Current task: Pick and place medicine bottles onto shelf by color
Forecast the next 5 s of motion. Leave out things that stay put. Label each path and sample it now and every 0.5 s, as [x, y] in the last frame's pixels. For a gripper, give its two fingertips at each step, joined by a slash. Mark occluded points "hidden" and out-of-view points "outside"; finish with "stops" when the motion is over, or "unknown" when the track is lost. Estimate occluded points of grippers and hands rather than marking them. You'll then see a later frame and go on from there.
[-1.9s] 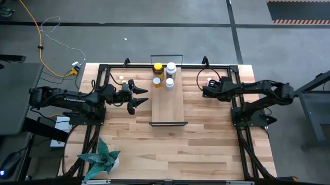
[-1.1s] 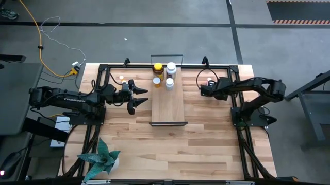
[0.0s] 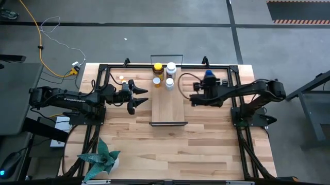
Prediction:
blue-capped bottle: [209, 76] [182, 87] [174, 91] [172, 89] [170, 90] [167, 98] [167, 103] stops
robot's right gripper: [206, 75]/[212, 75] [178, 89]/[183, 86] [173, 93]/[177, 89] [172, 90]/[175, 87] [170, 92]/[173, 88] [167, 100]/[168, 95] [166, 106]/[167, 100] [167, 106]/[168, 100] [166, 105]/[167, 99] [166, 105]/[167, 98] [166, 104]/[168, 95]

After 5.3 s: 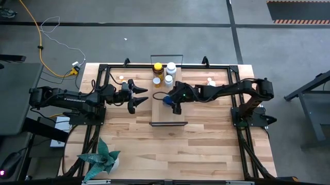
white bottle with blue label: [211, 85] [211, 85] [211, 85] [211, 85] hidden hidden hidden hidden [205, 82] [200, 82] [193, 83]
robot's right gripper: [166, 104]/[167, 95] [172, 100]/[174, 91] [197, 81]/[204, 77] [205, 80]/[212, 79] [209, 81]/[216, 81] [207, 82]/[215, 82] [206, 83]/[215, 83] [208, 84]/[215, 84] [207, 82]/[212, 82] [194, 81]/[199, 80] [192, 82]/[196, 80]

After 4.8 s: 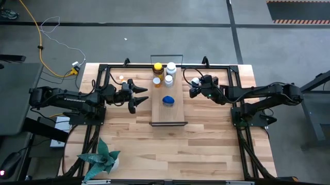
white bottle with blue label: [195, 83] [187, 85] [176, 87] hidden hidden hidden hidden hidden hidden [174, 92] [174, 92]
robot's right gripper: [192, 81]/[197, 80] [188, 84]/[192, 82] [173, 88]/[177, 85] [171, 94]/[173, 90] [170, 95]/[174, 90] [171, 92]/[175, 87] [170, 94]/[174, 89] [169, 95]/[173, 88] [170, 90]/[176, 83] [181, 86]/[187, 80] [197, 81]/[204, 77]

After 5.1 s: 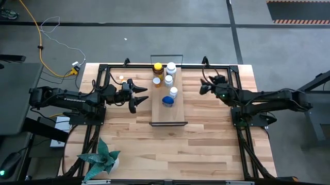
small pink bottle: [209, 81] hidden hidden hidden hidden hidden hidden hidden hidden hidden [189, 81]
robot's right gripper: [200, 79]/[208, 77] [205, 80]/[213, 81] [204, 80]/[212, 80] [204, 79]/[212, 80] [204, 79]/[212, 80] [204, 80]/[211, 81] [205, 80]/[212, 80] [206, 80]/[211, 80] [207, 80]/[211, 80] [206, 79]/[209, 79] [189, 81]/[192, 79]

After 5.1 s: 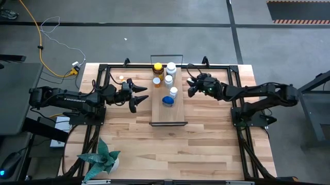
small pink bottle: [189, 81] [180, 82] [177, 83] [174, 84] [172, 84] hidden hidden hidden hidden hidden hidden
robot's right gripper: [187, 81]/[190, 79] [177, 83]/[180, 80] [170, 85]/[172, 83] [170, 86]/[172, 83] [170, 86]/[173, 84] [174, 84]/[177, 82] [173, 84]/[176, 81] [176, 82]/[179, 80] stops

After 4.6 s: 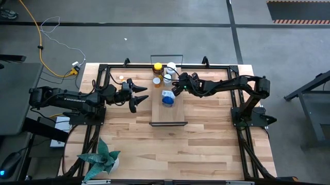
robot's right gripper: [175, 83]/[181, 79] [177, 83]/[182, 79] [175, 86]/[181, 81] [176, 87]/[182, 83] [176, 90]/[178, 88] [174, 92]/[174, 92] [171, 92]/[171, 92] [169, 93]/[169, 93] [171, 96]/[171, 96] [175, 95]/[175, 95] [176, 92]/[176, 92]

